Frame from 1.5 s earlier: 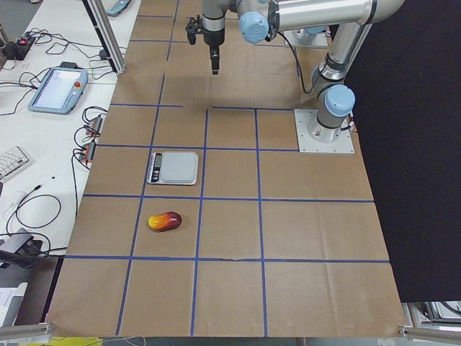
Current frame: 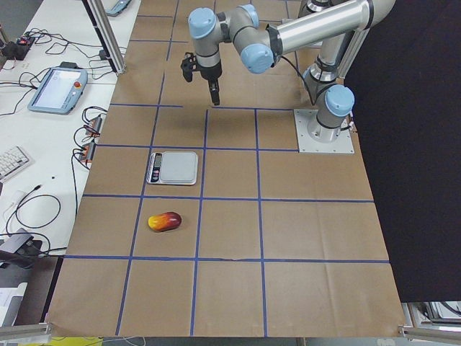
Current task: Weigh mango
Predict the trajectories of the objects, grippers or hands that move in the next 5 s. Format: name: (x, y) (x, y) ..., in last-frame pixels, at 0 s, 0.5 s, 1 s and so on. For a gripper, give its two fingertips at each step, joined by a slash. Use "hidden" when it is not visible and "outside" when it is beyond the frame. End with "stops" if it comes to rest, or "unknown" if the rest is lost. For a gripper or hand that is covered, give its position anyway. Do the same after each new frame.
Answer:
red and yellow mango: (165, 221) (165, 221) (165, 221) (165, 221) (166, 212) (167, 191) (170, 178) (173, 168) (175, 161) stops
black robot gripper: (217, 105)/(216, 99) (191, 155)/(191, 146) (166, 204)/(166, 193) (156, 233)/(157, 218) (160, 228)/(160, 211) (160, 205)/(161, 189) (161, 189)/(162, 175) (162, 177)/(163, 163) (167, 156)/(169, 144) (186, 113)/(187, 105) (201, 84)/(201, 77)

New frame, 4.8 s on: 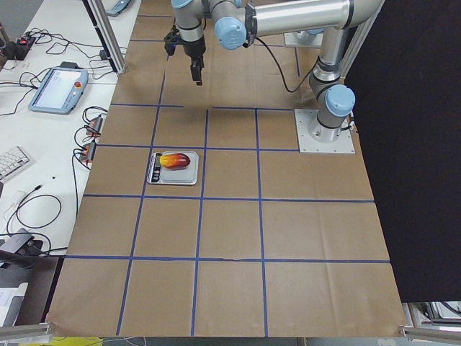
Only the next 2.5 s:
black robot gripper: (199, 85)/(199, 79) (206, 81)/(206, 75) (214, 76)/(214, 71) (218, 73)/(218, 68) (219, 70)/(219, 65) (220, 68)/(220, 63)

